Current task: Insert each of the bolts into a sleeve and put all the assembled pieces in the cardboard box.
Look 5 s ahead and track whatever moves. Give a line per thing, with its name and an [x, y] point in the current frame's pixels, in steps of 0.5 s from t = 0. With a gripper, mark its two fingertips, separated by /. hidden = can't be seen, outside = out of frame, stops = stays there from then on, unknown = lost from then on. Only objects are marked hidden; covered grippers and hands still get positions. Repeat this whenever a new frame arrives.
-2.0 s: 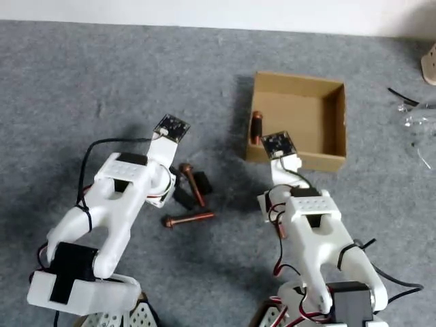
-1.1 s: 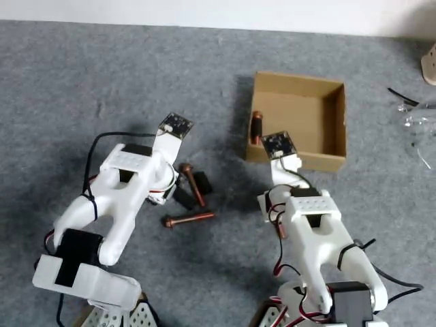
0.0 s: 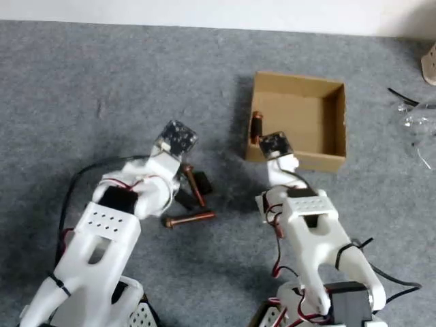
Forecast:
copper bolt: [189, 219] [189, 219] hidden hidden [189, 223] [190, 223] [191, 223] [191, 228] [191, 239] stops
left gripper: [153, 192]/[166, 199] [179, 196]/[189, 206] [187, 203]/[199, 217] [174, 200]/[189, 212] [135, 190]/[155, 196] [113, 190]/[133, 190] [102, 188]/[123, 186] [96, 187]/[116, 184] stops
right gripper: [269, 213]/[279, 211] [258, 217]/[270, 212] [259, 215]/[274, 209] [261, 212]/[279, 207] [263, 211]/[281, 206] [248, 210]/[267, 203] [215, 211]/[232, 199] [196, 213]/[211, 198] [198, 216]/[213, 201] [199, 210]/[215, 195] [198, 202]/[215, 189]

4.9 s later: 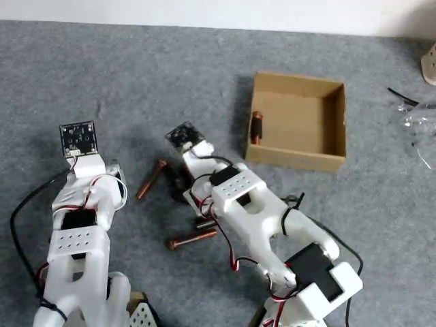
copper bolt: hidden hidden [266, 214] [266, 214] [266, 214] [266, 214] [266, 214] [266, 214] [266, 214] [265, 214] [256, 214]
black sleeve: hidden hidden hidden hidden hidden [287, 203] [296, 196] [310, 193] [324, 191] [332, 190] [332, 190]
left gripper: [96, 187]/[116, 184] [96, 187]/[116, 184] [96, 187]/[116, 184] [96, 187]/[116, 184] [104, 188]/[124, 186] [123, 188]/[144, 191] [149, 185]/[173, 192] [187, 192]/[211, 196] [226, 199]/[250, 201] [241, 199]/[265, 201] [241, 201]/[258, 202]
right gripper: [198, 203]/[215, 190] [199, 197]/[215, 186] [200, 190]/[214, 182] [223, 186]/[236, 180] [253, 190]/[267, 186] [280, 200]/[294, 198] [288, 193]/[303, 192] [302, 190]/[317, 191] [315, 187]/[331, 189] [324, 185]/[340, 188] [324, 185]/[340, 188]

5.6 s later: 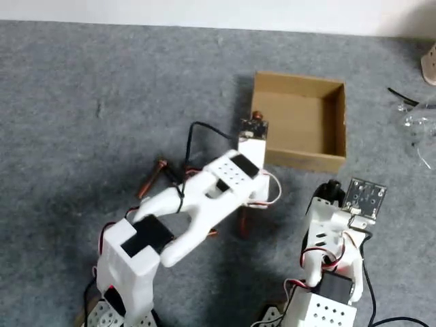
copper bolt: [245, 215] [231, 207] [217, 200] [212, 182] [206, 156] [190, 137] [182, 131] [202, 148] [208, 155] [214, 162] [204, 152]
black sleeve: [332, 190] [332, 190] [332, 190] [327, 189] [304, 186] [265, 178] [224, 173] stops
left gripper: [241, 204]/[250, 204] [227, 197]/[236, 198] [213, 191]/[222, 192] [209, 171]/[219, 173] [199, 145]/[211, 147] [175, 129]/[189, 129] [164, 125]/[179, 123] [186, 136]/[199, 136] [192, 142]/[205, 143] [199, 148]/[212, 150] [188, 141]/[202, 142]
right gripper: [324, 185]/[340, 188] [324, 185]/[340, 188] [324, 185]/[339, 188] [319, 184]/[335, 186] [296, 181]/[312, 182] [257, 175]/[272, 171] [215, 171]/[230, 163] stops

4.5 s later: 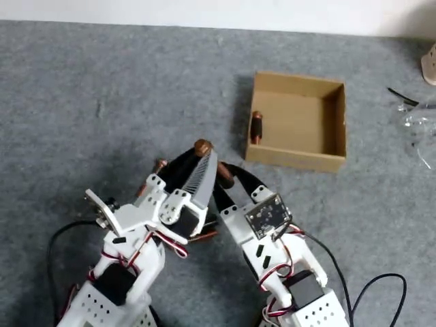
copper bolt: [214, 162] [204, 152] [205, 153] [205, 153] [203, 153] [201, 152] [201, 150] [207, 153] [218, 161] [224, 168] [229, 174]
left gripper: [199, 148]/[212, 150] [188, 141]/[202, 142] [189, 142]/[203, 142] [189, 142]/[204, 142] [188, 142]/[202, 142] [185, 141]/[199, 141] [187, 138]/[200, 137] [195, 138]/[208, 137] [205, 146]/[224, 148] [210, 153]/[241, 162] [214, 160]/[258, 176]

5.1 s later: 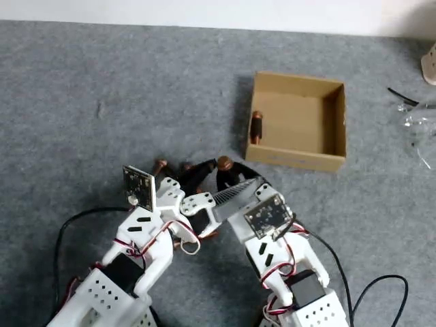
copper bolt: [230, 176] [236, 174] [247, 171] [260, 170] [267, 169] [269, 169] [280, 167] [290, 164] [290, 161] [286, 132] [285, 123]
black sleeve: [231, 176] [236, 174] [247, 170] [259, 170] [266, 170] [269, 169] [280, 168] [290, 164] [290, 162] [286, 134] hidden
left gripper: [215, 161]/[262, 178] [180, 144]/[223, 150] [169, 162]/[217, 171] [148, 180]/[191, 186] [129, 192]/[163, 198] [115, 199]/[137, 203] [104, 200]/[119, 200] [104, 200]/[115, 200] stops
right gripper: [221, 172]/[236, 164] [225, 170]/[240, 162] [238, 164]/[253, 158] [250, 163]/[266, 159] [258, 163]/[273, 159] [260, 162]/[275, 159] [271, 161]/[287, 158] [281, 155]/[298, 154] [282, 154]/[298, 153] [278, 129]/[293, 128] [279, 122]/[293, 122]

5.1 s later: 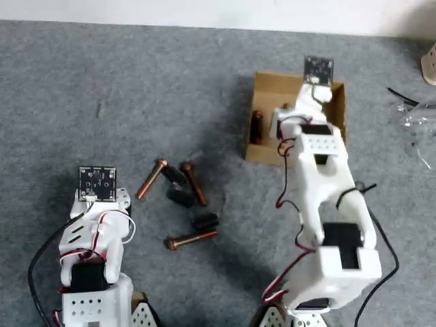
copper bolt: [285, 123] hidden hidden [284, 136] stops
right gripper: [279, 121]/[294, 123] [280, 127]/[297, 130] [281, 133]/[301, 137] [271, 152]/[293, 154] [217, 201]/[234, 191] [197, 225]/[212, 210] [199, 229]/[213, 213] [201, 230]/[213, 215] [203, 232]/[213, 217] [204, 230]/[212, 217] [211, 225]/[219, 212]

